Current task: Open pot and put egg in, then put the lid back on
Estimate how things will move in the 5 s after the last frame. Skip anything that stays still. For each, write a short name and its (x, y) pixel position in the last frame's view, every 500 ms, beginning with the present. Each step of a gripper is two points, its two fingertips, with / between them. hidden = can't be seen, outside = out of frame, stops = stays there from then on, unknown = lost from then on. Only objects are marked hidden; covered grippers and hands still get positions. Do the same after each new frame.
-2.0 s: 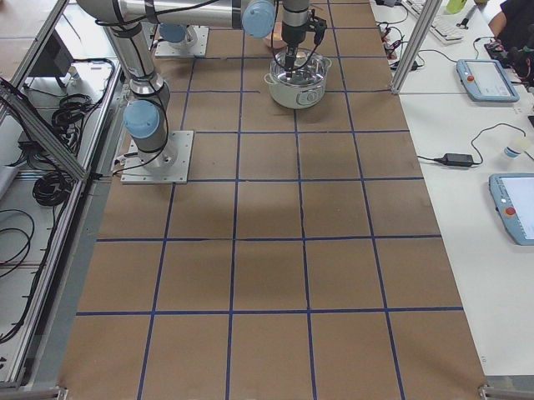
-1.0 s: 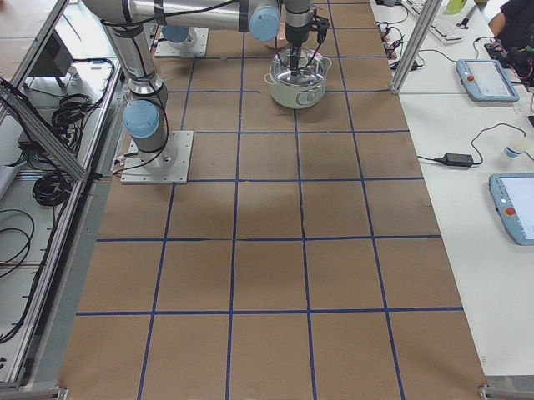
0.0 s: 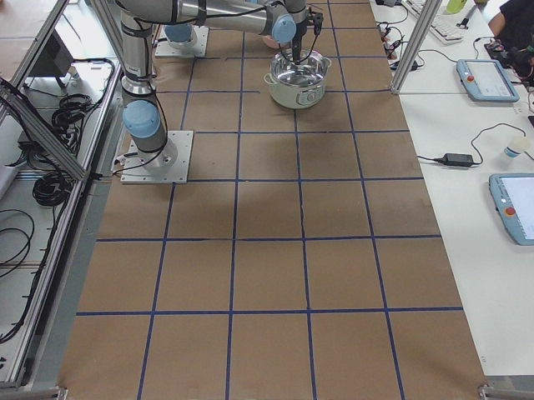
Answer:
glass pot lid: (300, 64) (300, 64) (300, 64) (302, 66) (309, 70) (315, 75) (316, 83) (316, 92) (315, 94) stops
black robot gripper: (296, 63)/(297, 58) (298, 63)/(299, 58) (300, 63)/(300, 58) (303, 64)/(303, 60) (310, 67)/(310, 63) (316, 70)/(316, 67) (316, 79)/(317, 75) (315, 87)/(317, 84) (314, 89)/(316, 86) stops

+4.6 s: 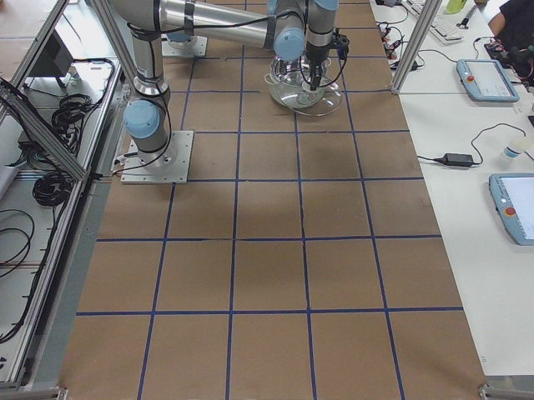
glass pot lid: (313, 95) (312, 95) (312, 96) (311, 96) (311, 96) (311, 96) (311, 96) (311, 96) (311, 88) (311, 79) (309, 71)
black robot gripper: (313, 90)/(315, 87) (312, 91)/(314, 87) (312, 91)/(313, 88) (311, 92)/(313, 88) (311, 92)/(313, 88) (311, 92)/(313, 88) (311, 92)/(313, 88) (311, 92)/(313, 88) (311, 84)/(312, 80) (310, 74)/(311, 71) (309, 66)/(309, 63)

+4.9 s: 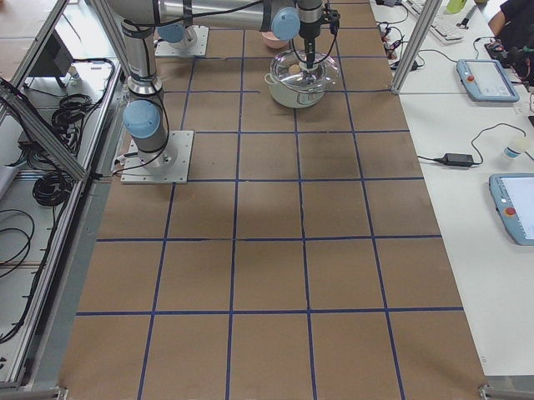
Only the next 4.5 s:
glass pot lid: (310, 72) (306, 67) (302, 62) stops
black robot gripper: (310, 68)/(310, 64) (306, 63)/(307, 59) (303, 58)/(303, 55) (302, 58)/(302, 54) (301, 59)/(301, 55) (301, 60)/(302, 56) (304, 61)/(305, 56) (307, 62)/(307, 57) (309, 69)/(309, 63) (310, 76)/(310, 70)

